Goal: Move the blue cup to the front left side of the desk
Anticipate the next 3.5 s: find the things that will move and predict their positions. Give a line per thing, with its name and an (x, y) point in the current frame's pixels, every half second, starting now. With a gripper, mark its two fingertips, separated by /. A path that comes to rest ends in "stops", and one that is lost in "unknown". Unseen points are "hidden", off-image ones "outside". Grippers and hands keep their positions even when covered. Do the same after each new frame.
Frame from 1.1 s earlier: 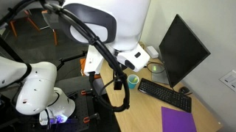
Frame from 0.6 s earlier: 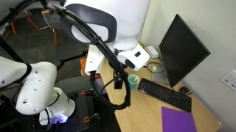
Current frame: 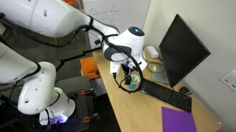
blue cup: (133, 81) (133, 81) (133, 82) (131, 81) (130, 79) (127, 76) (116, 68) (110, 67)
gripper: (127, 84)/(125, 73) (130, 90)/(129, 80) (133, 89)/(132, 80) (133, 88)/(132, 84) (133, 85)/(133, 84) (128, 77)/(128, 76) (118, 69)/(118, 69) (112, 69)/(112, 68)

